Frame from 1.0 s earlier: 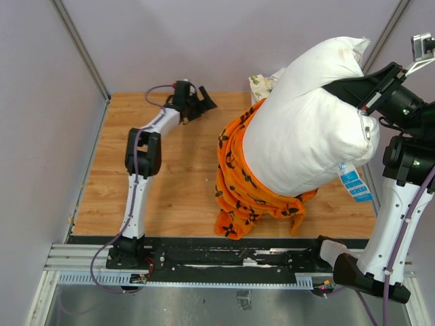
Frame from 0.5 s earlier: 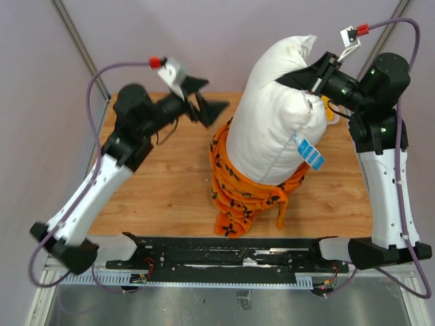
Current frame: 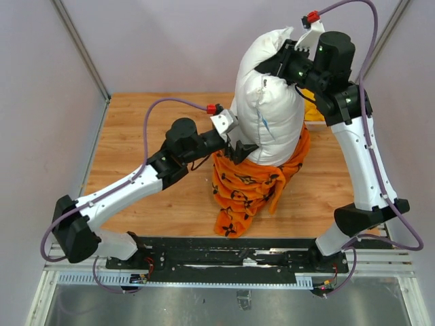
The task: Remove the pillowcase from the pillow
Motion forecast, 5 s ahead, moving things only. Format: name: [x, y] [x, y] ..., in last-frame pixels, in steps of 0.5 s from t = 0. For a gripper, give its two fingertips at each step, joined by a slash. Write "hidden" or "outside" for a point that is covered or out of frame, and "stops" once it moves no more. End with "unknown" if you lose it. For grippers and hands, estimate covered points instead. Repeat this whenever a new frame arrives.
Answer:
white pillow: [265, 115] [254, 115] [243, 115] [232, 114] [221, 114] [209, 113] [198, 113] [187, 112] [180, 111] [174, 110] [168, 109]
orange patterned pillowcase: [253, 179] [249, 175] [245, 170] [242, 166] [238, 161] [234, 157] [231, 152] [227, 147] [223, 146] [219, 145] [215, 144]
robot's left gripper: [245, 121]/[260, 146] [263, 127]/[263, 127] [191, 98]/[192, 99] [166, 108]/[167, 108] [164, 111]/[165, 111] [164, 113]/[165, 113] [164, 114]/[165, 114] [164, 114]/[165, 114] [164, 115]/[164, 115] [164, 114]/[164, 114] [150, 103]/[151, 102]
robot's right gripper: [256, 67]/[258, 67] [252, 66]/[254, 66] [311, 90]/[331, 102] [295, 104]/[311, 112] [285, 117]/[306, 124] [287, 120]/[294, 134] [285, 123]/[286, 125] [308, 131]/[308, 133] [314, 113]/[315, 135] [265, 126]/[279, 140] [262, 161]/[262, 161]

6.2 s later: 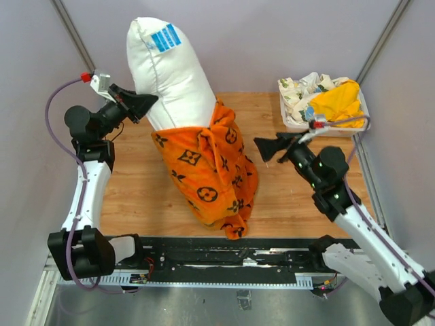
white pillow: [185, 112] [194, 115] [195, 119] [197, 119] [193, 116] [185, 114] [178, 113] [170, 113] [165, 113] [159, 114] [158, 115]
orange patterned pillowcase: [209, 168] [197, 185] [192, 186] [191, 187] [190, 184] [190, 183] [190, 185] [189, 187] [188, 188] stops
robot's left gripper: [157, 94]/[158, 95] [174, 105]/[174, 106] [152, 88]/[171, 108] [163, 80]/[183, 97] [183, 83]/[183, 83] [162, 84]/[163, 84] [160, 82]/[161, 82] [132, 82]/[133, 82] [132, 71]/[133, 71] stops
robot's right gripper: [255, 138]/[275, 133] [199, 138]/[204, 133] [202, 140]/[203, 140] [201, 141]/[202, 140] [200, 141]/[201, 140] [239, 125]/[256, 119] [217, 150]/[217, 150] [232, 165]/[234, 165] [211, 145]/[226, 132] [156, 180]/[167, 166] [176, 178]/[177, 177]

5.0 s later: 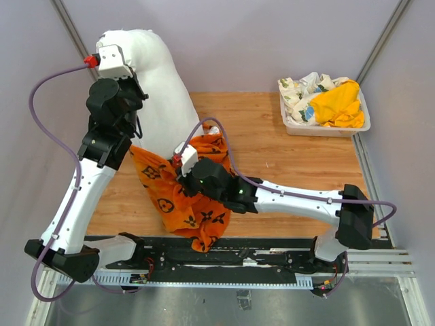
white pillow: [158, 115] [167, 112] [188, 109] [215, 116] [212, 125] [195, 119] [193, 119] [196, 120] [199, 119] [185, 108] [165, 98]
orange patterned pillowcase: [187, 190] [192, 186] [195, 185] [192, 187] [177, 193] [155, 202] [156, 202] [157, 203] [159, 203] [162, 199] [161, 188]
robot's left gripper: [132, 72]/[133, 72] [137, 64]/[138, 64] [186, 73]/[186, 74] [190, 101]/[190, 102] [188, 100]/[188, 101] [170, 79]/[170, 80] [166, 82]/[166, 83] [165, 87]/[166, 88] [165, 85]/[165, 86] [151, 70]/[151, 71] [137, 47]/[138, 47]
robot's right gripper: [177, 178]/[178, 178] [216, 187]/[217, 186] [245, 144]/[261, 131] [261, 123]/[268, 126] [222, 160]/[227, 158] [222, 181]/[227, 180] [230, 161]/[239, 153] [214, 170]/[217, 168] [216, 190]/[217, 190] [228, 170]/[245, 163] [212, 173]/[227, 153]

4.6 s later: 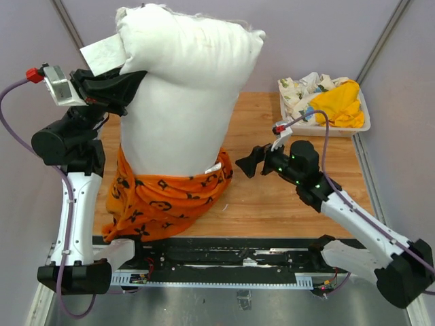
white pillow: [180, 103] [159, 96] [145, 99] [138, 107] [144, 110] [142, 109] [140, 110] [140, 111] [140, 113] stops
orange patterned pillowcase: [163, 197] [160, 185] [163, 184] [168, 186] [191, 180] [199, 176] [197, 176] [201, 173] [209, 170] [212, 171] [209, 173]
robot's left gripper: [143, 65]/[144, 66] [135, 41]/[136, 41] [121, 43]/[122, 43] [110, 53]/[111, 52] [119, 50]/[120, 49] [111, 47]/[112, 47] [111, 50]/[112, 50] [109, 53]/[110, 52] [112, 56]/[112, 56] stops
robot's right gripper: [236, 161]/[255, 152] [193, 183]/[206, 159] [152, 178]/[167, 154] [163, 173]/[164, 172] [203, 176]/[204, 175] [219, 180]/[237, 166] [223, 204]/[240, 191] [223, 210]/[224, 209] [269, 176]/[270, 176] [266, 180]/[278, 180] [226, 168]/[242, 157]

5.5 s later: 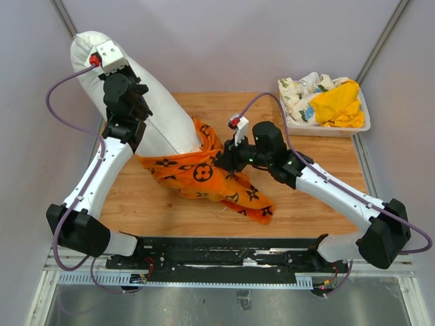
white pillow: [141, 115] [150, 116] [148, 115] [144, 113] [144, 113] [146, 113] [150, 116] [156, 117] [160, 117] [163, 117] [163, 119]
orange patterned pillowcase: [206, 175] [209, 177] [209, 179] [205, 184] [203, 186] [203, 186] [209, 187] [217, 185] [223, 182] stops
robot's left gripper: [115, 61]/[116, 60] [120, 61]/[121, 61] [119, 61]/[120, 61] [119, 62]/[120, 61] [121, 62]/[122, 62] [123, 63]/[124, 62] [125, 66]/[126, 65] [125, 65]/[127, 65] [136, 63]/[138, 63] [143, 66]/[145, 66] [141, 71]/[143, 71]
robot's right gripper: [215, 163]/[218, 160] [241, 174]/[241, 174] [229, 178]/[247, 162] [169, 194]/[183, 172] [152, 198]/[164, 171] [158, 200]/[168, 175] [177, 197]/[177, 197] [191, 219]/[202, 198] [210, 145]/[223, 127] [216, 119]/[226, 120] [213, 124]/[215, 125]

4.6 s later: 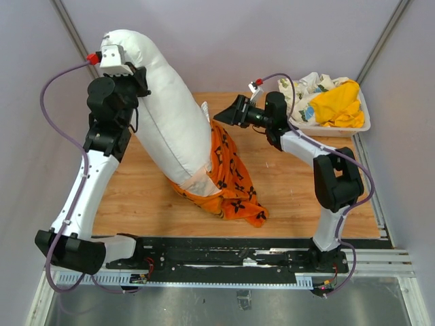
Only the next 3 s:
white pillow: [163, 117] [163, 120] [147, 128] [145, 141] [141, 148] [137, 150] [137, 151]
orange patterned pillowcase: [224, 181] [226, 182] [222, 178] [219, 175] [209, 174] [204, 176] [211, 172]
robot's left gripper: [143, 67]/[145, 67] [141, 72]/[143, 71] [103, 89]/[105, 88] [96, 116]/[118, 100] [117, 112]/[138, 101] [138, 139]/[156, 127] [137, 144]/[151, 129]
robot's right gripper: [214, 117]/[224, 119] [214, 130]/[214, 131] [258, 146]/[258, 146] [228, 137]/[244, 139] [225, 145]/[236, 147] [229, 150]/[230, 150] [313, 128]/[313, 128]

